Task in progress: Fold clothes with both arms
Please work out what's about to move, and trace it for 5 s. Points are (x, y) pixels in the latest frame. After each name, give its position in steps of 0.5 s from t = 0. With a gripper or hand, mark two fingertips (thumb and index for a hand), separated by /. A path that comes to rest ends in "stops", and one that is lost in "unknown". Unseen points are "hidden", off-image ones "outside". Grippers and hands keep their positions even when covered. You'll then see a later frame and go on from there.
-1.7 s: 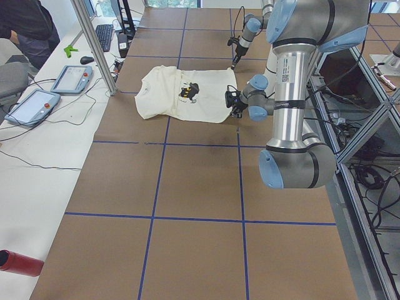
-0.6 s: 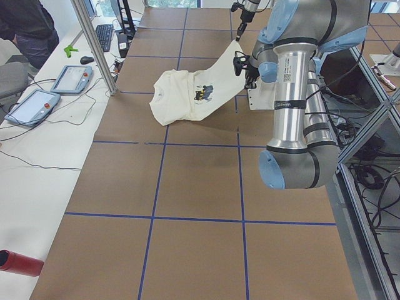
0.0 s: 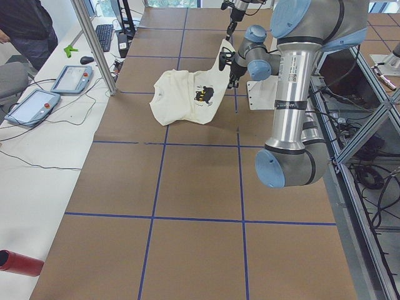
cream shirt with black print: (189, 94) (185, 94) (182, 95) (179, 95) stops
human hand on the left: (6, 34)/(10, 39) (7, 31)/(12, 36) (8, 27)/(13, 32) (10, 24)/(15, 29) (11, 24)/(16, 29) (12, 24)/(17, 29) (9, 25)/(13, 30) (6, 26)/(9, 31) (3, 27)/(6, 31) outside outside
robot's left gripper: (228, 88)/(228, 88) (209, 89)/(209, 89) (192, 94)/(192, 94) (174, 99)/(174, 98) (164, 106)/(164, 106) (161, 115)/(161, 115) (160, 117)/(161, 113) (168, 111)/(172, 100) (190, 117)/(193, 105) (201, 123)/(201, 115) (202, 125)/(203, 118)
robot's right gripper: (227, 41)/(227, 41) (212, 42)/(212, 42) (197, 45)/(197, 45) (182, 50)/(182, 50) (173, 57)/(173, 57) (170, 64)/(170, 64) (169, 65)/(170, 63) (166, 59)/(170, 53) (167, 52)/(169, 45) stops

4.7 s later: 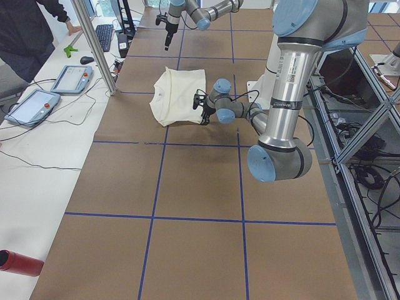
cream shirt with black print: (178, 97) (178, 97) (178, 97) (177, 98) (173, 101) (165, 106) (162, 107) stops
robot's left gripper: (201, 124)/(202, 117) (202, 124)/(203, 119) (202, 120)/(202, 120) (199, 121)/(199, 121) (174, 130)/(174, 130) (139, 132)/(139, 132) (126, 130)/(129, 127) (124, 129)/(133, 120) (129, 126)/(140, 116) stops
robot's right gripper: (167, 51)/(169, 44) (167, 51)/(169, 44) (167, 51)/(169, 44) (167, 51)/(170, 45) (167, 51)/(170, 45) (167, 50)/(170, 44) (167, 50)/(170, 43) (168, 53)/(171, 47) (168, 61)/(172, 55) (171, 72)/(176, 67) (178, 82)/(182, 78)

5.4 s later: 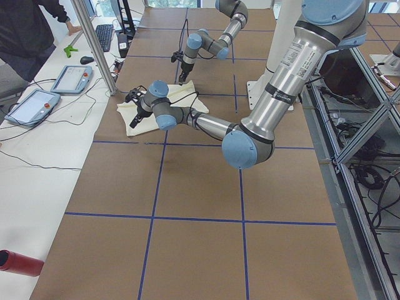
cream shirt with black print: (162, 107) (162, 107) (168, 104) (174, 101) (181, 97) (185, 95) (187, 94) stops
robot's right gripper: (181, 86)/(184, 82) (183, 88)/(186, 84) (184, 88)/(186, 85) (185, 86)/(185, 86) (198, 78)/(198, 78) (216, 73)/(216, 73) (218, 75)/(219, 71) (221, 78)/(218, 70) (221, 80)/(218, 71) (218, 80)/(215, 70) (213, 77)/(210, 67)

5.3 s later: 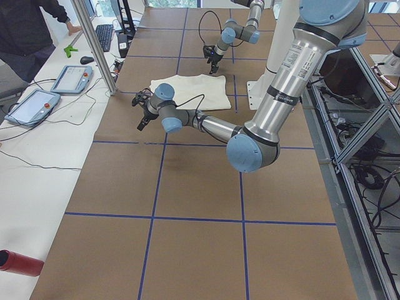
human hand on the right: (70, 35)/(81, 29) (70, 35)/(81, 29) (70, 35)/(81, 29) (70, 35)/(81, 29) (70, 35)/(81, 29) (70, 35)/(81, 29) (69, 36)/(80, 30) (66, 38)/(78, 33) (63, 41)/(76, 35) stops
robot's left gripper: (140, 129)/(149, 118) (148, 122)/(155, 110) (189, 108)/(190, 94) (212, 103)/(209, 89) (222, 106)/(217, 95) (228, 108)/(224, 100) (230, 109)/(226, 101) (229, 108)/(226, 101) (227, 105)/(227, 104) stops
robot's right gripper: (210, 74)/(208, 65) (205, 70)/(205, 62) (206, 63)/(208, 60) (205, 59)/(208, 57) stops

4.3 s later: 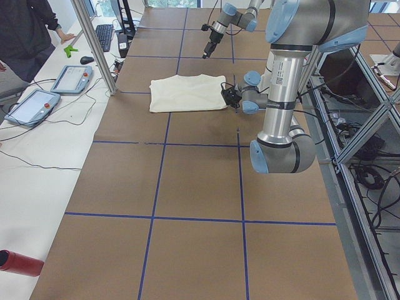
robot's left gripper: (227, 104)/(227, 104) (227, 102)/(227, 102) (226, 101)/(226, 101) (226, 100)/(225, 100) (226, 100)/(226, 99) (226, 99)/(226, 99) (226, 99)/(226, 99) (226, 99)/(226, 98) (226, 99)/(226, 98) (226, 98)/(226, 98) (228, 93)/(228, 93)
robot's right gripper: (204, 59)/(208, 58) (203, 60)/(208, 58) (205, 62)/(211, 61) (211, 69)/(217, 67) (217, 76)/(223, 73) (215, 78)/(221, 73) (213, 79)/(219, 74) (212, 80)/(218, 76) (213, 81)/(218, 77) (215, 81)/(216, 80) (215, 77)/(216, 76)

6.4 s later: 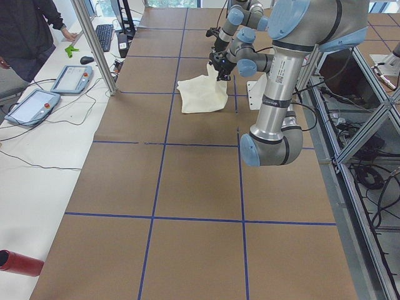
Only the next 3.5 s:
cream shirt with black print: (204, 92) (202, 93) (200, 95) stops
robot's left gripper: (218, 80)/(218, 80) (203, 86)/(203, 85) (193, 93)/(193, 93) (191, 99)/(191, 99) (191, 100)/(190, 93) (187, 99)/(188, 87) stops
robot's right gripper: (211, 65)/(211, 64) (200, 71)/(200, 71) (192, 77)/(193, 77) (190, 77)/(190, 77) (186, 78)/(189, 74) (192, 81)/(196, 74) (197, 87)/(198, 79) (189, 86)/(191, 76)

